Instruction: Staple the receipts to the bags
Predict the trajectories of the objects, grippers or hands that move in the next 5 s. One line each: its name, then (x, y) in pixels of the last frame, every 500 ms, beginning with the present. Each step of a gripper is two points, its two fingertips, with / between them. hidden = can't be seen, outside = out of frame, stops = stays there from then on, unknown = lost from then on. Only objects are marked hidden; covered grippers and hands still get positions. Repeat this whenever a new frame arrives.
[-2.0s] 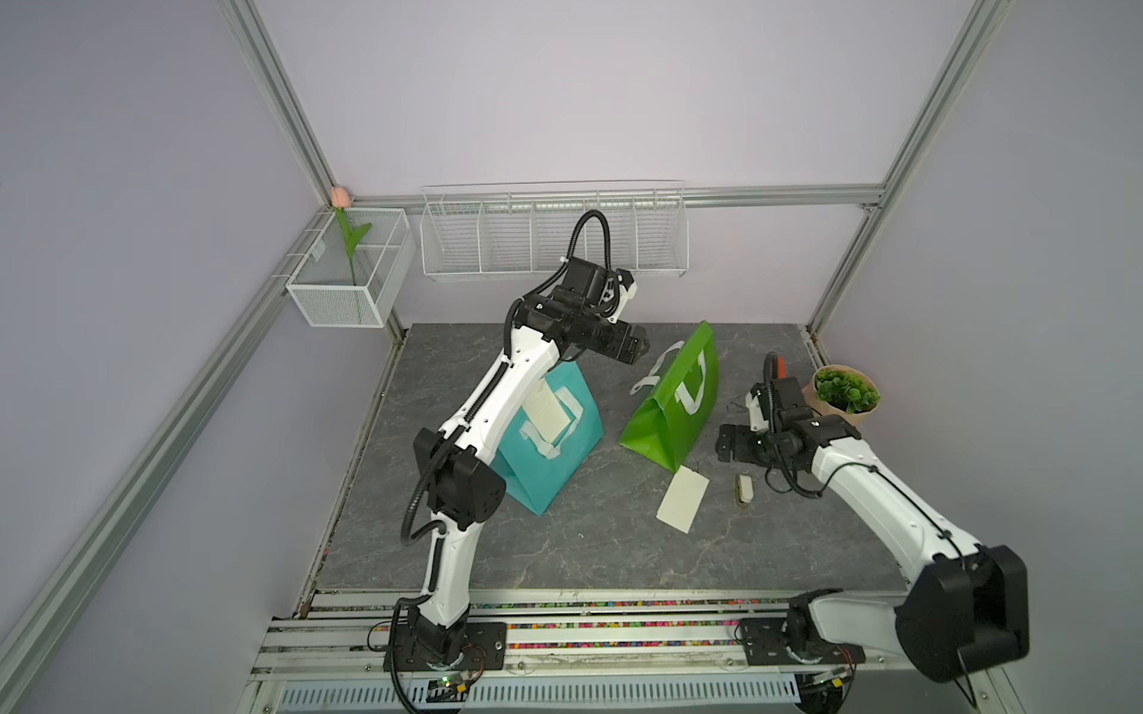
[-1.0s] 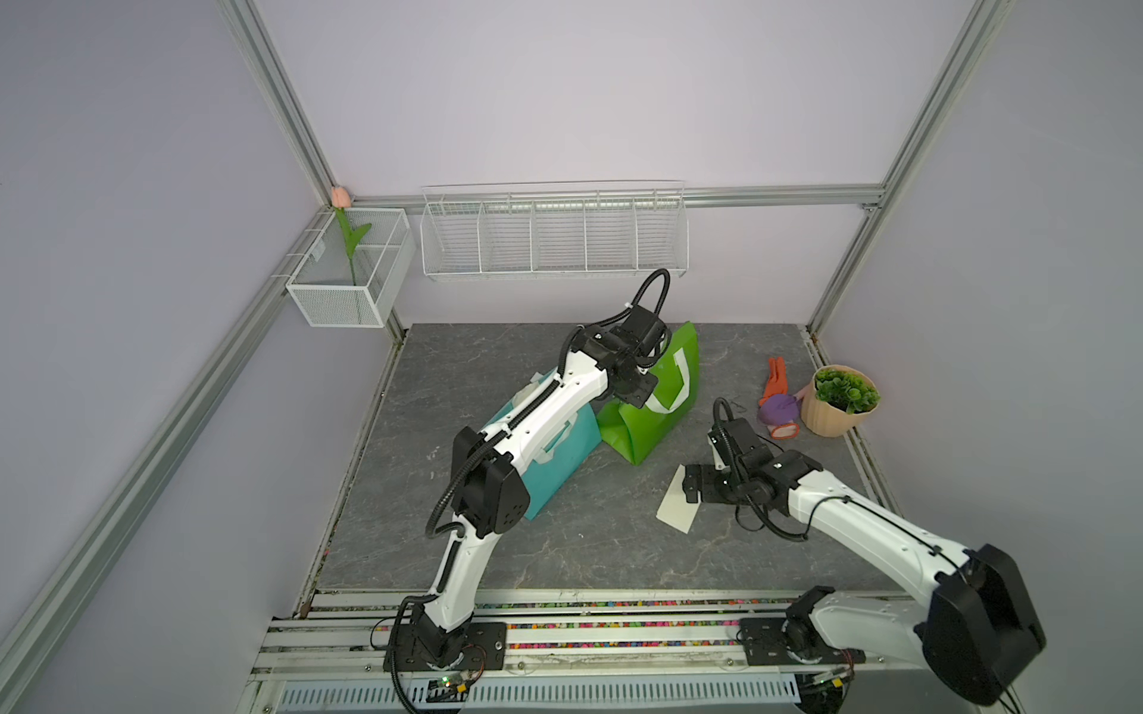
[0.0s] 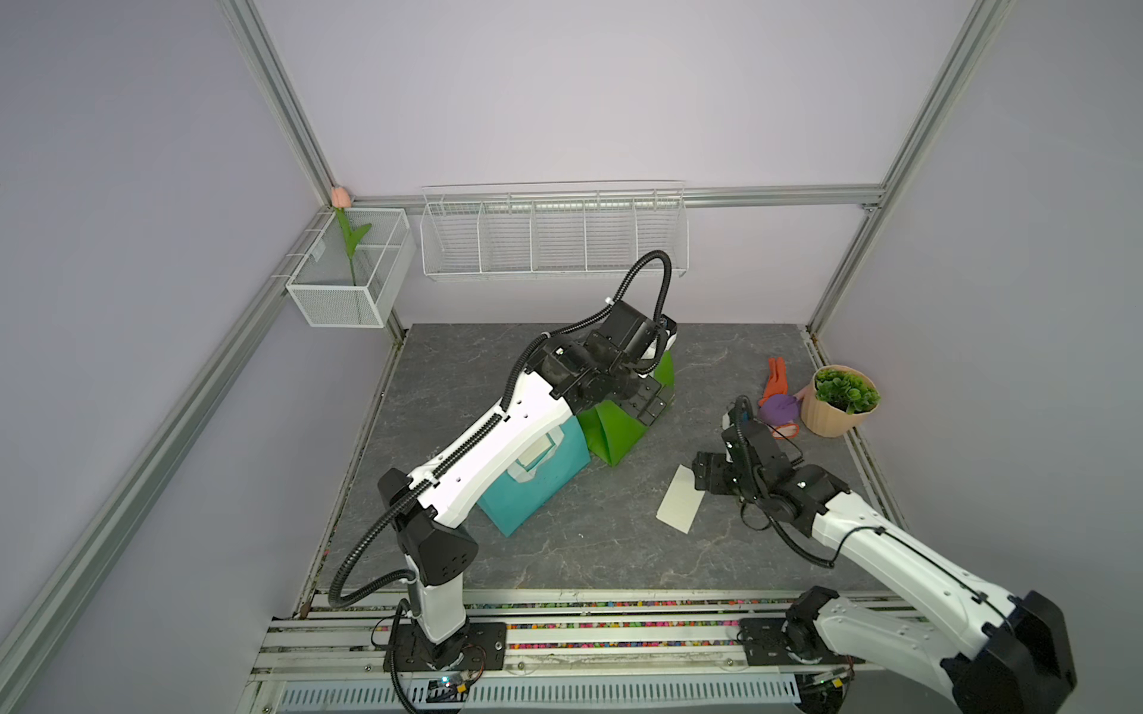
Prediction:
white paper receipt: (682, 498) (682, 498) (681, 499) (680, 499) (678, 499) (675, 496) (675, 481) (665, 441) (648, 402) (641, 385) (641, 384)
left gripper: (650, 425)/(668, 403) (675, 459)/(690, 441) (680, 468)/(692, 453) (679, 470)/(689, 460) (677, 472)/(686, 465) (673, 473)/(680, 468) (673, 460)/(682, 453) (663, 426)/(675, 413) (642, 399)/(653, 382) (632, 385)/(643, 367) (631, 382)/(640, 364)
right gripper: (695, 487)/(697, 457) (717, 508)/(720, 479) (710, 509)/(713, 484) (696, 504)/(697, 484) (687, 500)/(687, 482) (686, 496)/(686, 478) (704, 480)/(704, 455) (719, 479)/(722, 451) (702, 427)/(695, 399) (685, 373)/(670, 348) (675, 354)/(656, 329)

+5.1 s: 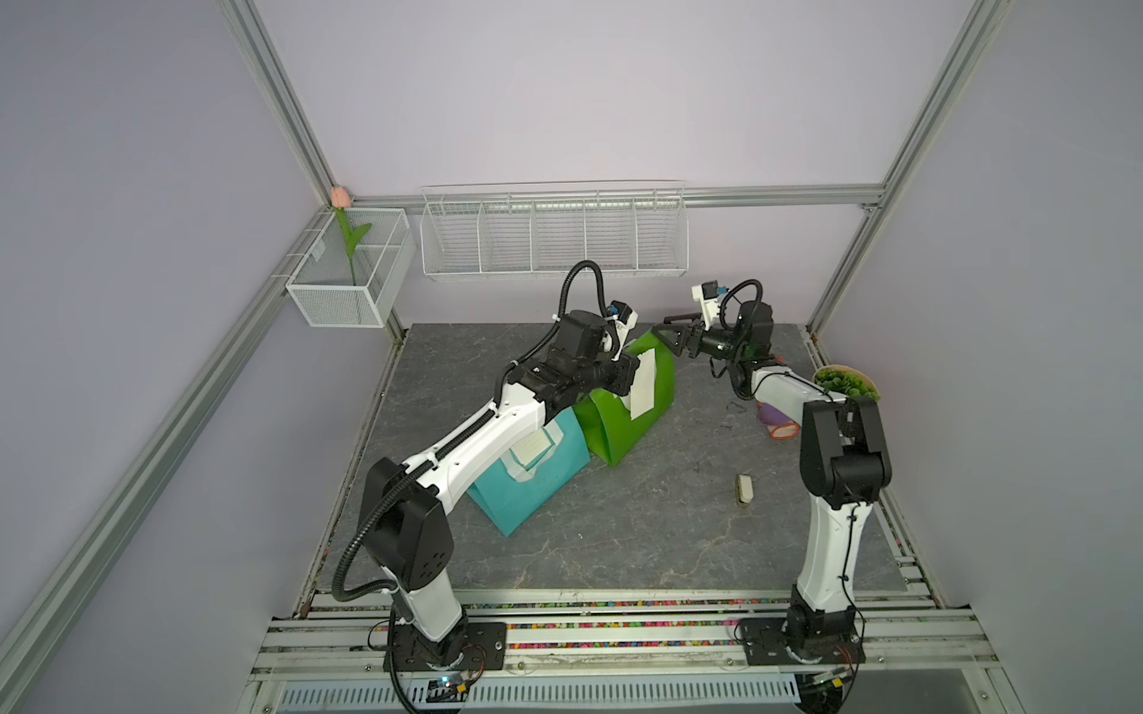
teal bag: (530, 462) (529, 464) (510, 474) (505, 479) (502, 480) stops
green bag: (629, 400) (627, 400) (615, 412) stops
white paper receipt: (641, 384) (638, 387) (626, 387) (628, 394) (617, 399) stops
white paper receipt: (527, 441) (527, 443) (510, 453) (505, 456) (502, 456) stops
left gripper: (630, 382)/(639, 364) (627, 384)/(636, 368) (610, 380)/(619, 366) (615, 383)/(622, 373) (604, 384)/(610, 376) stops
right gripper: (673, 352)/(654, 327) (664, 362)/(650, 348) (664, 379)/(648, 363) (677, 400)/(661, 378) (679, 400)/(657, 378) (661, 387)/(638, 369) (655, 385)/(631, 371) (648, 382)/(625, 373) (638, 384)/(616, 375) (630, 386)/(611, 378) (627, 381)/(614, 375)

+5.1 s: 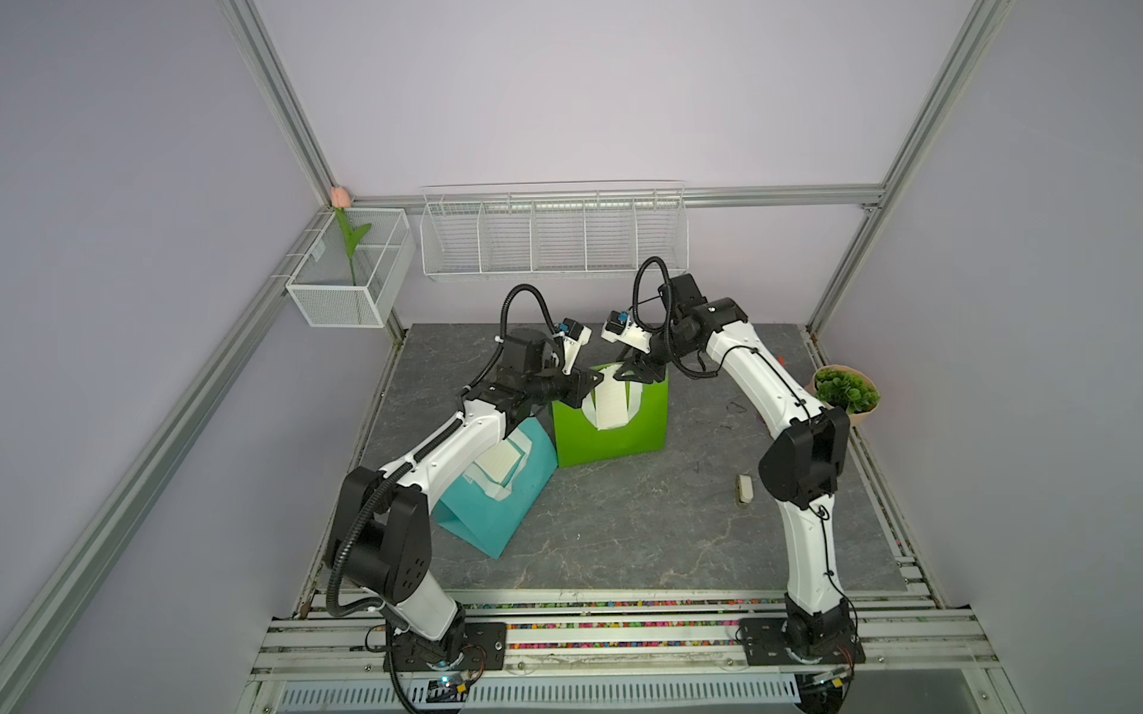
right gripper: (627, 380)/(614, 375) (626, 379)/(614, 374) (625, 382)/(611, 377) (625, 378)/(612, 372) (625, 379)/(611, 373) (625, 374)/(613, 369) (625, 372)/(613, 365) (626, 373)/(614, 365) (628, 374)/(616, 367) (632, 380)/(614, 372) (656, 407)/(638, 393)

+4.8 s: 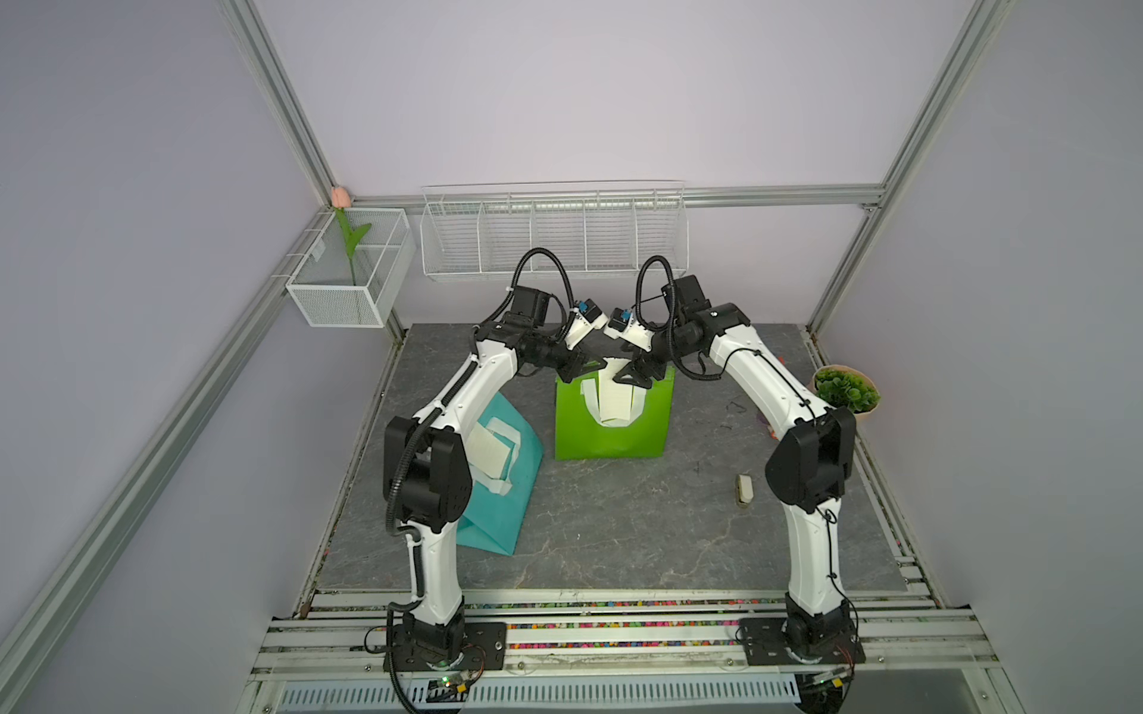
green bag: (613, 412) (619, 417) (623, 422) (619, 425) (619, 425) (623, 426) stops
white paper receipt: (614, 391) (621, 395) (626, 398) (623, 400) (623, 401) (629, 400) (635, 402) stops
small cream stapler: (745, 487) (745, 487) (745, 487) (744, 487) (734, 472) (690, 403) (651, 358) (634, 348) (636, 356) (637, 359) (640, 365)
left gripper: (598, 369)/(607, 362) (603, 375)/(611, 368) (606, 381)/(614, 374) (603, 384)/(610, 377) (603, 385)/(610, 378) (609, 384)/(616, 377) (615, 384)/(622, 377) stops
right gripper: (636, 386)/(613, 377) (687, 438)/(677, 417) (729, 482)/(729, 453) (732, 491)/(730, 464) (723, 478)/(721, 455) (686, 425)/(682, 400) (650, 390)/(646, 367) (632, 382)/(629, 361) (634, 388)/(630, 367) (636, 391)/(632, 369) (637, 398)/(635, 375)

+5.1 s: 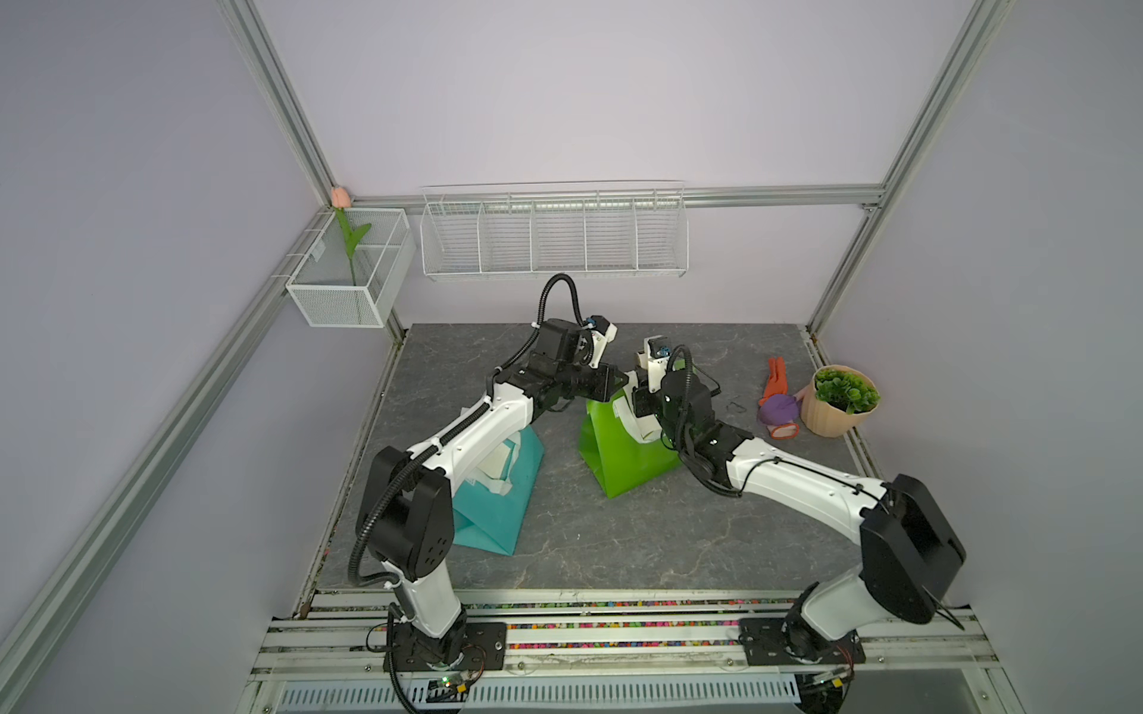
small cream stapler: (641, 366) (643, 361) (648, 371) (645, 374) (643, 377) (643, 375) (641, 373) (646, 367) (647, 363) (649, 348) (657, 328)
right gripper: (638, 400)/(636, 377) (638, 394)/(634, 371) (657, 398)/(648, 375) (653, 398)/(638, 381) (647, 398)/(628, 387) (646, 392)/(629, 383) (645, 391)/(629, 382) (651, 391)/(639, 375) (650, 388)/(641, 370) (650, 377)/(644, 358) (677, 394)/(674, 370)

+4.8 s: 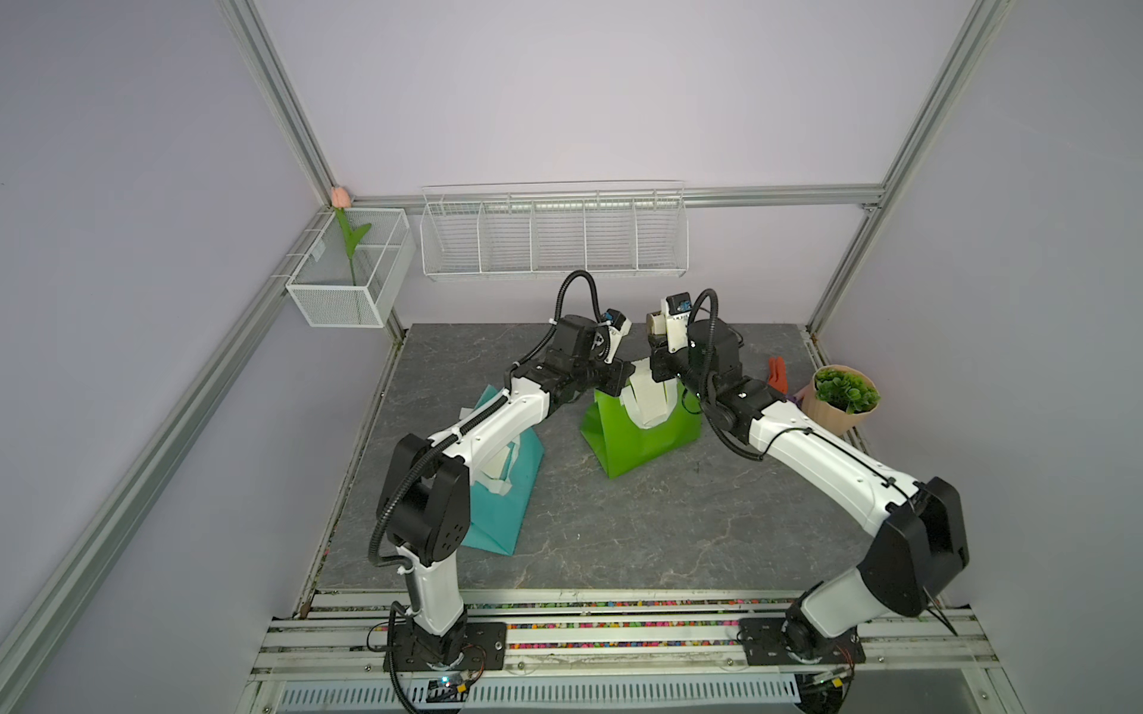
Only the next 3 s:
teal bag: (489, 475) (489, 475) (489, 475) (489, 475) (502, 480) (515, 496) (523, 510)
white paper receipt: (488, 455) (488, 455) hidden (488, 455) (500, 458) (514, 472) (523, 485)
small cream stapler: (657, 328) hidden (738, 482) stops
left gripper: (629, 373)/(636, 366) (608, 391)/(612, 376) (586, 443)/(588, 422) (524, 442)/(526, 420) (475, 444)/(472, 415) stops
right gripper: (655, 362)/(650, 341) (703, 430)/(700, 404) (731, 478)/(731, 451) (720, 467)/(719, 437) (745, 466)/(743, 437) stops

